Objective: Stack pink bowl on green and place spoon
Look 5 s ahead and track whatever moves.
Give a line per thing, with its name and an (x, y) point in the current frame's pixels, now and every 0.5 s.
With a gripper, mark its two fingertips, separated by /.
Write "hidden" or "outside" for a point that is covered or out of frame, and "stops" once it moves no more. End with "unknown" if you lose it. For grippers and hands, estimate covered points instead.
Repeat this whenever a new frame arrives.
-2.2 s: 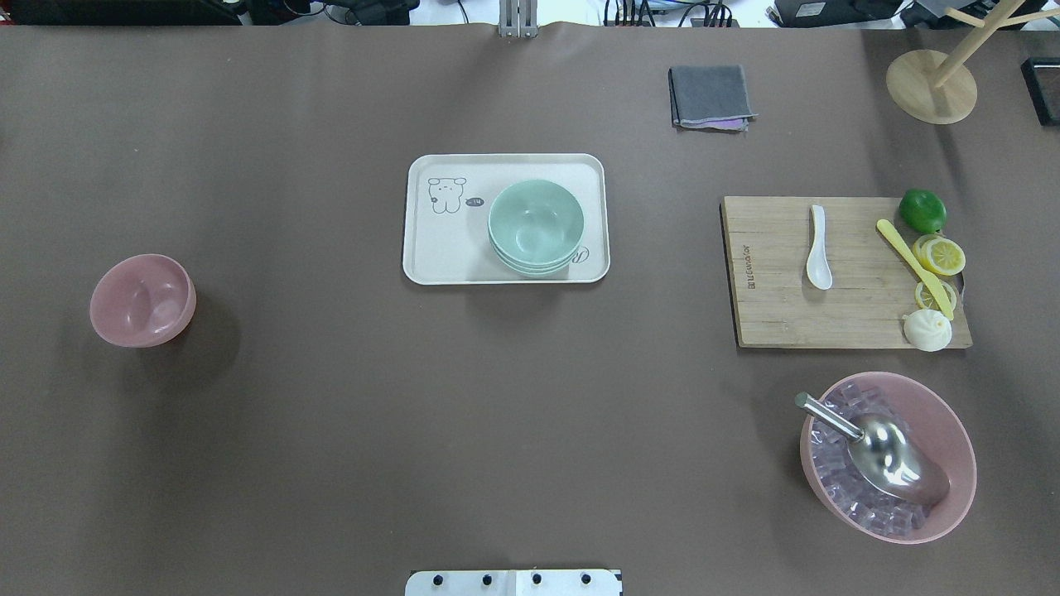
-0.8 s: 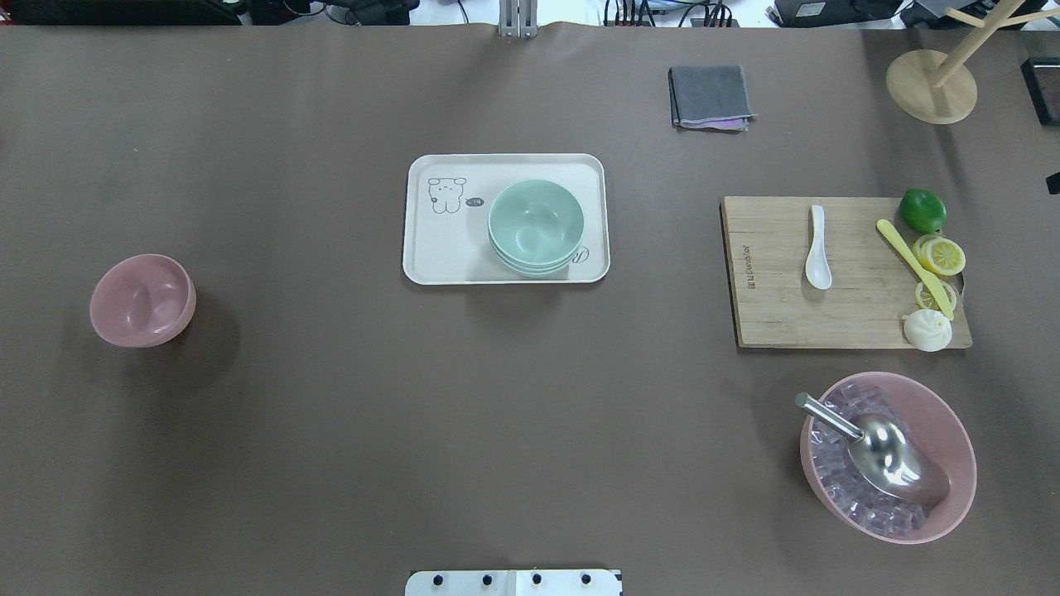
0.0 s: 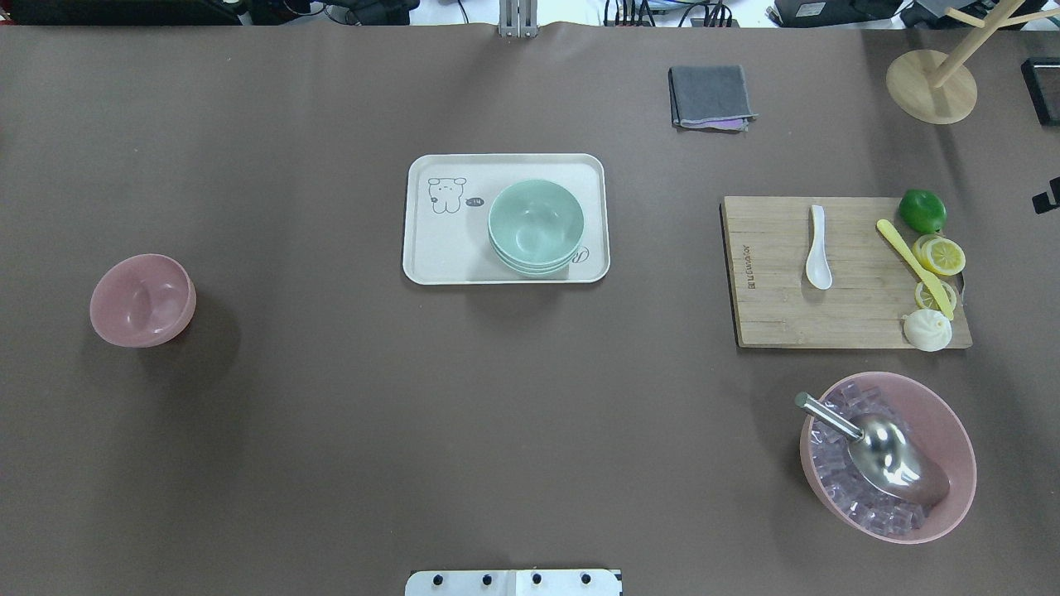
small pink bowl: (142, 300) (142, 300) (142, 300) (142, 300) (142, 300) (142, 300) (169, 285) (269, 227) (418, 188) (507, 189) (530, 200)
robot's left gripper: outside outside outside outside/(41, 211) (82, 261)/(137, 263) (86, 286)/(134, 288) (120, 299)/(127, 299) (225, 231)/(227, 230) (396, 201)/(398, 201) (458, 203)/(460, 202) (482, 216)/(485, 215)
robot's right gripper: (1039, 206)/outside (1026, 221)/outside (924, 225)/(980, 215) (864, 221)/(921, 216) (844, 209)/(901, 204) (834, 204)/(892, 198) (830, 201)/(887, 196) (828, 201)/(886, 197) (809, 217)/(865, 219) (804, 231)/(858, 235) (802, 238)/(855, 242)

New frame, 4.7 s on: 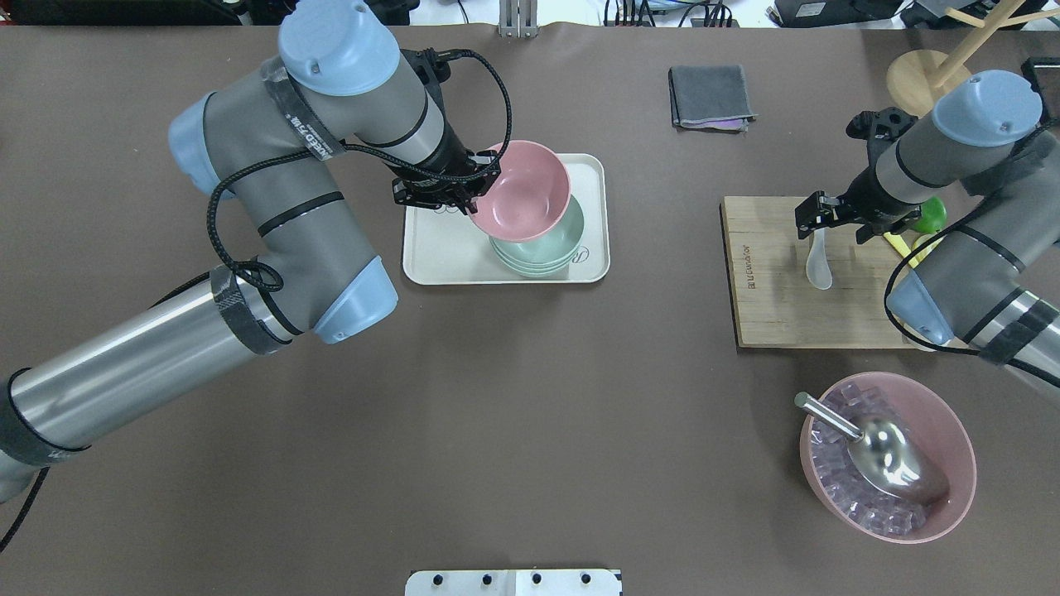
small pink bowl: (520, 190) (534, 204) (535, 210) stops
white ceramic spoon: (818, 252) (818, 252) (800, 235) (779, 217) (684, 204) (558, 193) (537, 196) (541, 203) (546, 210) stops
robot's left gripper: (468, 205)/(471, 205) (484, 217)/(486, 217) (479, 216)/(497, 211) (428, 229)/(489, 214) (324, 266)/(383, 256) (294, 295)/(354, 283) (275, 290)/(337, 278) (143, 214)/(206, 209) outside/(32, 221) outside outside
robot's right gripper: (803, 233)/(857, 238) (802, 240)/(853, 244) (813, 244)/(832, 247) (789, 215)/(793, 216) (648, 163)/(652, 165) (549, 166)/(554, 169) (543, 156)/(584, 178) (758, 131)/(817, 151) (947, 143)/(1009, 146) (983, 148)/(1047, 148) (987, 151)/(1052, 151)

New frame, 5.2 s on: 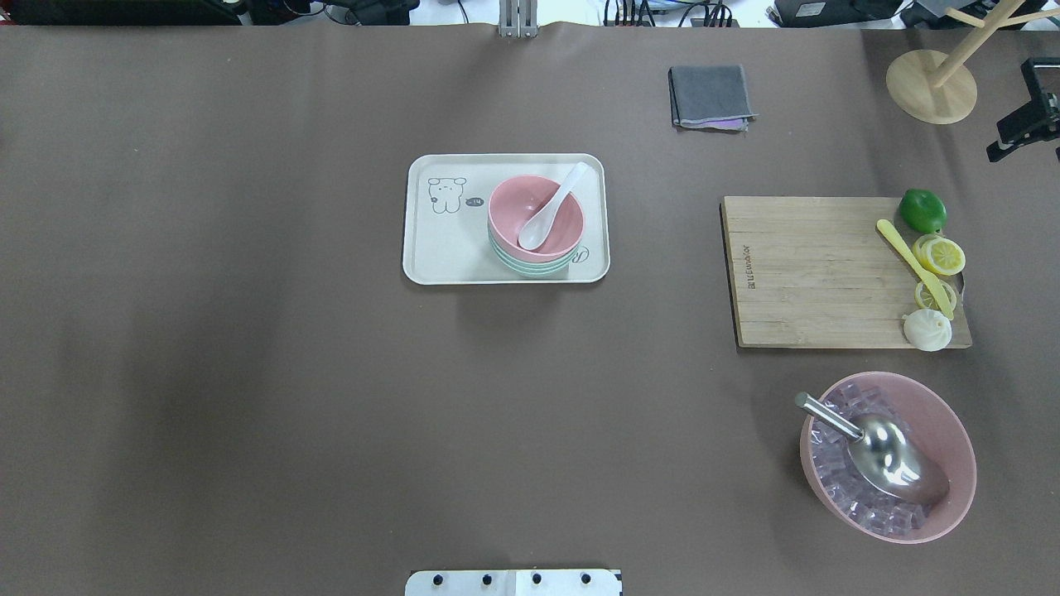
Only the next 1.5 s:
robot's right gripper: (993, 157)/(1058, 158) (1011, 171)/outside (1014, 173)/outside (996, 180)/(1058, 179)

